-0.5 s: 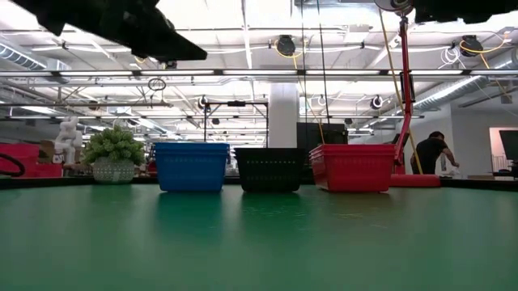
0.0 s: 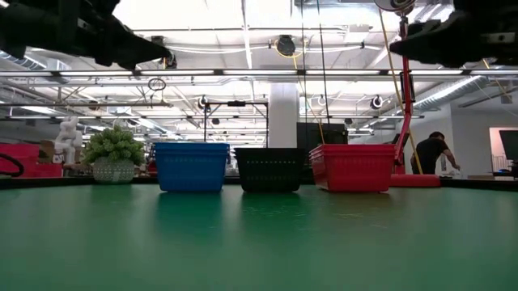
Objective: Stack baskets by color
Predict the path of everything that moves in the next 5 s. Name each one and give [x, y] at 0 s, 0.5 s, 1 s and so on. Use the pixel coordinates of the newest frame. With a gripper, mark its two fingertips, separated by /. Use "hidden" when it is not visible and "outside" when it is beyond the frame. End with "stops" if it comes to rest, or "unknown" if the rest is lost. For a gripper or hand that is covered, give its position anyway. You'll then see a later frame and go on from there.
robot's left gripper: [195, 43]/[195, 43] [182, 51]/[182, 51] [177, 66]/[177, 66] [173, 76]/[173, 76] [170, 69]/[170, 69] [167, 68]/[166, 67] [168, 70]/[168, 70] [168, 71]/[168, 71] [169, 71]/[168, 71] [169, 72]/[169, 72] [161, 59]/[161, 59]
robot's right gripper: [394, 35]/[394, 35] [390, 63]/[390, 63] [388, 71]/[388, 71] [395, 50]/[395, 50] [400, 53]/[400, 53] [406, 54]/[406, 54] [409, 61]/[409, 61] [406, 66]/[406, 66] [409, 72]/[409, 72] stops

